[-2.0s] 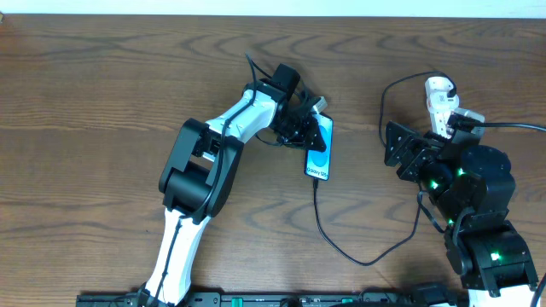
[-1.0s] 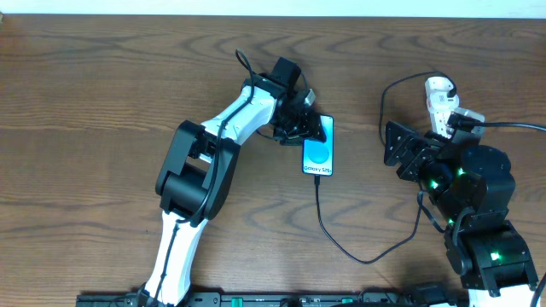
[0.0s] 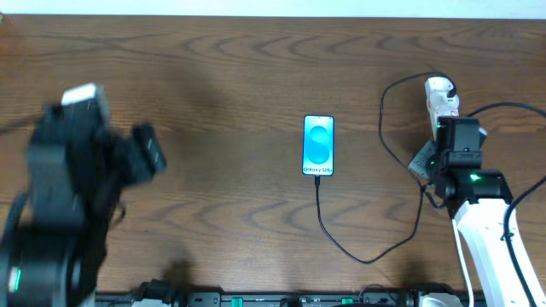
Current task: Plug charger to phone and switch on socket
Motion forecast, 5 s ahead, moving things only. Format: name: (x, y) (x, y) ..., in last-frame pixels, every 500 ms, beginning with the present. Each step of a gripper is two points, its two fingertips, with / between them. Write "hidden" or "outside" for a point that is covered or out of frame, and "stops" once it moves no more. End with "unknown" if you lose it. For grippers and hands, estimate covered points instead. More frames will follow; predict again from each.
robot's left gripper: (97, 135)/(150, 122) (82, 231)/(138, 216) (65, 274)/(124, 259) (61, 284)/(120, 264) outside/(116, 303) outside stops
robot's right gripper: (434, 158)/(434, 158) (442, 142)/(442, 142) (483, 147)/(483, 147) (475, 115)/(475, 115) (460, 116)/(460, 116) (460, 109)/(460, 109) (455, 111)/(455, 111) (456, 110)/(456, 110) (455, 110)/(455, 110) (452, 111)/(452, 111) outside

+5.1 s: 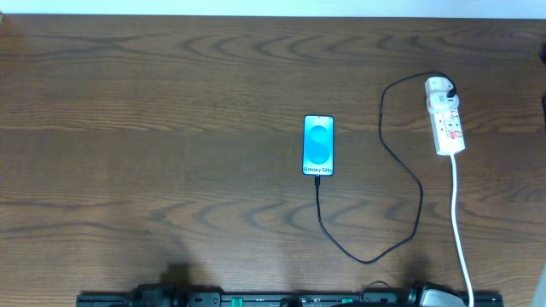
robot's left gripper: outside (37, 301)/(96, 283) (103, 202)/(137, 181) (121, 186)/(150, 167) (123, 184)/(152, 167) (129, 180)/(166, 169) (128, 179)/(165, 168) (128, 175)/(173, 172) (135, 172)/(181, 174) stops
robot's right gripper: outside outside outside outside outside outside outside outside outside (507, 299)/outside (415, 170)/(471, 164)

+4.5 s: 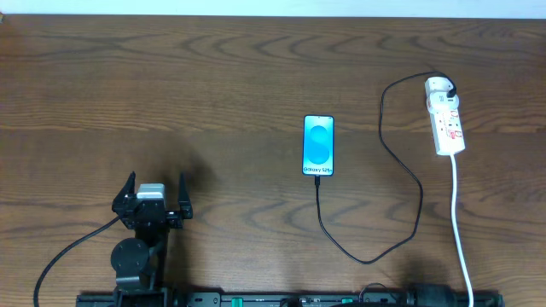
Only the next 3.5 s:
robot's right gripper: (507, 299)/outside (415, 170)/(471, 164) (398, 173)/(443, 174) stops

